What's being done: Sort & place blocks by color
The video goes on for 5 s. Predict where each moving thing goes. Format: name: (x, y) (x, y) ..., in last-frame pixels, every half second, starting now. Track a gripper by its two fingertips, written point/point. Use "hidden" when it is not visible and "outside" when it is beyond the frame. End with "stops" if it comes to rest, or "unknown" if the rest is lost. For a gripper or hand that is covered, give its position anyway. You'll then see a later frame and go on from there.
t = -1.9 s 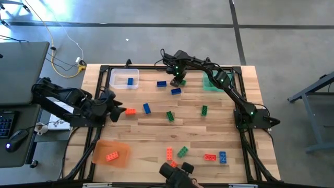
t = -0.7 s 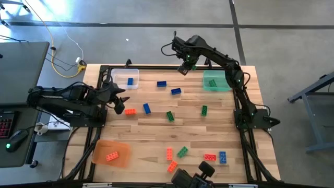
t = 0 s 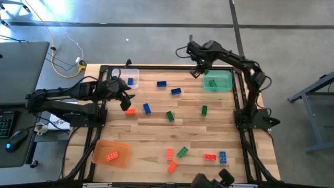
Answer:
green brick: (206, 71) (218, 78) (221, 80) (223, 81) stops
robot's left gripper: (131, 89)/(135, 95) (137, 90)/(142, 95) (141, 96)/(146, 97) (143, 106)/(149, 105) (145, 106)/(151, 105) (144, 103)/(150, 102) (147, 106)/(153, 105) (143, 106)/(149, 105) (142, 109)/(148, 107) (145, 109)/(151, 107) (146, 109)/(152, 107)
robot's right gripper: (201, 72)/(204, 69) (209, 79)/(212, 77) (215, 82)/(218, 79) (215, 82)/(220, 78) (216, 81)/(221, 76) (215, 80)/(220, 76) (214, 79)/(219, 75) stops

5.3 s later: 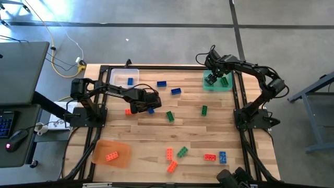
blue brick: (150, 109) (150, 107) (150, 106) hidden hidden hidden (123, 80) hidden hidden hidden hidden
robot's left gripper: (147, 109)/(153, 108) (148, 109)/(151, 109) (149, 102)/(152, 103) (143, 81)/(146, 82) (128, 75)/(131, 76) (124, 74)/(127, 75) (124, 76)/(129, 79) (131, 82)/(136, 84) (134, 91)/(138, 93) (134, 97)/(139, 99) (134, 97)/(139, 100)
robot's right gripper: (212, 79)/(217, 74) (213, 80)/(218, 76) (213, 80)/(219, 77) (205, 82)/(211, 81) (194, 90)/(199, 89) (186, 94)/(191, 93) (185, 102)/(190, 98) (182, 113)/(185, 105) (184, 136)/(181, 126) (185, 148)/(180, 139) (185, 155)/(179, 147)

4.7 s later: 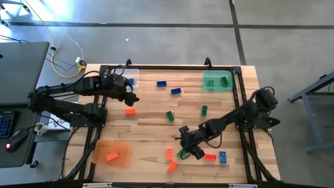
green brick: (183, 152) (183, 152) (182, 150) (179, 139) (176, 108) (186, 80) hidden hidden (218, 81) stops
robot's left gripper: (134, 97)/(139, 100) (134, 97)/(139, 99) (134, 96)/(139, 99) (134, 93)/(138, 97) (134, 91)/(138, 96) (135, 85)/(139, 91) (138, 77)/(142, 84) (138, 74)/(142, 81) (149, 77)/(152, 84) (157, 81)/(159, 88) (162, 75)/(164, 82)
robot's right gripper: (186, 152)/(181, 144) (185, 155)/(180, 147) (184, 153)/(182, 150) (182, 141)/(181, 137) (177, 109)/(178, 105) (189, 79)/(191, 76) (206, 74)/(209, 72) (211, 79)/(215, 78) (212, 81)/(216, 80) stops

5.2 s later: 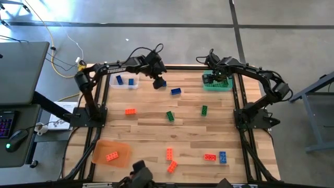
blue brick: (162, 84) (162, 84) (162, 84) (162, 84) (162, 84) (157, 79) (148, 71) hidden (130, 79) (132, 81) (133, 82)
robot's left gripper: (161, 75)/(163, 81) (161, 78)/(162, 84) (160, 79)/(160, 85) (160, 81)/(160, 87) (160, 82)/(160, 86) (158, 82)/(158, 85) (150, 71)/(150, 73) (135, 75)/(136, 77) (127, 76)/(129, 78) (123, 73)/(127, 77) (125, 74)/(129, 78)
robot's right gripper: (211, 82)/(217, 80) (209, 81)/(215, 80) (207, 80)/(213, 79) (205, 79)/(212, 78) (204, 81)/(210, 80) (200, 83)/(206, 82) (197, 86)/(203, 85) (194, 93)/(200, 91) (193, 98)/(198, 96) (192, 111)/(197, 108) (198, 127)/(202, 123)

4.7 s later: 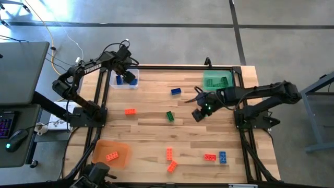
red brick: (210, 157) (210, 157) (210, 157) (210, 157) hidden hidden hidden hidden hidden (165, 105) (163, 92)
robot's left gripper: (122, 73)/(127, 77) (127, 74)/(132, 78) (134, 80)/(138, 84) (136, 87)/(140, 91) (137, 90)/(141, 94) (137, 90)/(141, 95) (138, 90)/(141, 95) (139, 89)/(140, 95) (138, 86)/(140, 93) (140, 83)/(141, 92) (149, 86)/(148, 95)
robot's right gripper: (194, 117)/(199, 114) (202, 132)/(207, 127) (210, 149)/(214, 140) (212, 160)/(213, 150) (211, 163)/(211, 153) (212, 160)/(212, 156) (205, 162)/(206, 158) (185, 146)/(186, 143) (172, 126)/(174, 122) (166, 112)/(168, 108) (163, 98)/(165, 94)

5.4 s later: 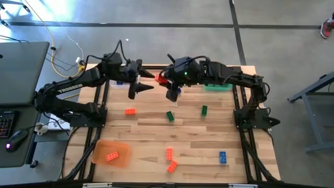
red brick: (161, 79) (158, 78) (155, 76) (151, 78) (139, 93) (127, 108) (117, 122) (111, 139) (110, 150) hidden hidden
robot's left gripper: (155, 78)/(154, 87) (156, 70)/(155, 80) (156, 70)/(155, 77) (156, 73)/(155, 77) (149, 85)/(148, 88) (132, 107)/(131, 110) (119, 121)/(118, 124) (112, 137)/(111, 140) (109, 148)/(109, 153) (115, 149)/(115, 153) (112, 145)/(113, 150)
robot's right gripper: (160, 84)/(161, 80) (155, 81)/(156, 77) (152, 82)/(153, 78) (152, 83)/(153, 78) (153, 87)/(156, 77) (154, 85)/(159, 75) (159, 87)/(164, 78) (162, 89)/(167, 80) (162, 90)/(166, 80) stops

